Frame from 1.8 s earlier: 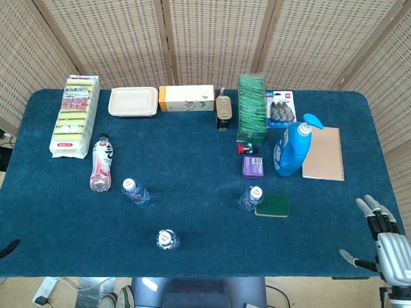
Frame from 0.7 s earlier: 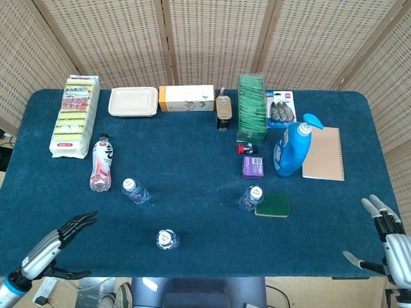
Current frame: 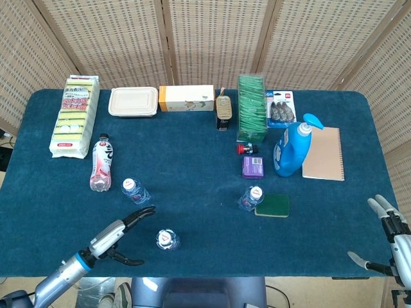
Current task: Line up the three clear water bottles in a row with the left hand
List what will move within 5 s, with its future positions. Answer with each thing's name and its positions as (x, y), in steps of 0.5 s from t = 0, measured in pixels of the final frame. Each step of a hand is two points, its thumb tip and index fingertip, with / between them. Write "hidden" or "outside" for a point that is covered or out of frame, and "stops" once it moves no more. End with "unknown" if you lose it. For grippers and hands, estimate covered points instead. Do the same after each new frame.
clear water bottle with white cap: (168, 240) (168, 240) (168, 234) (176, 216) (199, 200) (217, 196) stops
left robot hand: (144, 262)/(155, 207) (168, 258)/(179, 207) (175, 246)/(179, 219) (187, 224)/(186, 209) (209, 209)/(208, 193) (225, 205)/(226, 189) (227, 205)/(229, 188) (228, 206)/(234, 171) (227, 204)/(232, 158) (187, 191)/(184, 135) (143, 188)/(134, 129)

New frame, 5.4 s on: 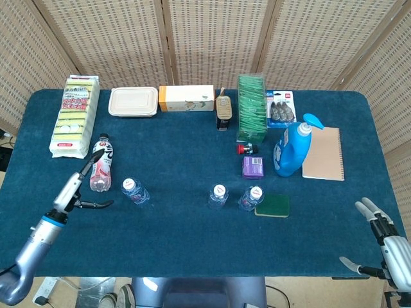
clear water bottle with white cap: (136, 192) (136, 192) (136, 192) (136, 192) (168, 190) (185, 193) (189, 192) stops
left robot hand: (114, 201)/(104, 150) (135, 206)/(129, 158) (146, 199)/(144, 167) (148, 195)/(146, 178) (180, 196)/(180, 177) (197, 200)/(197, 181) (199, 200)/(200, 182) (200, 202)/(203, 179) (193, 205)/(195, 169) (180, 207)/(180, 158) (103, 200)/(94, 146)
right robot hand: (340, 258)/(355, 203) (341, 256)/(357, 202) (342, 255)/(359, 201) (342, 256)/(358, 201) (343, 255)/(359, 201) (345, 254)/(362, 199) (345, 253)/(363, 199) (345, 253)/(363, 199) (345, 254)/(363, 200) (344, 255)/(361, 200) (342, 256)/(358, 201)

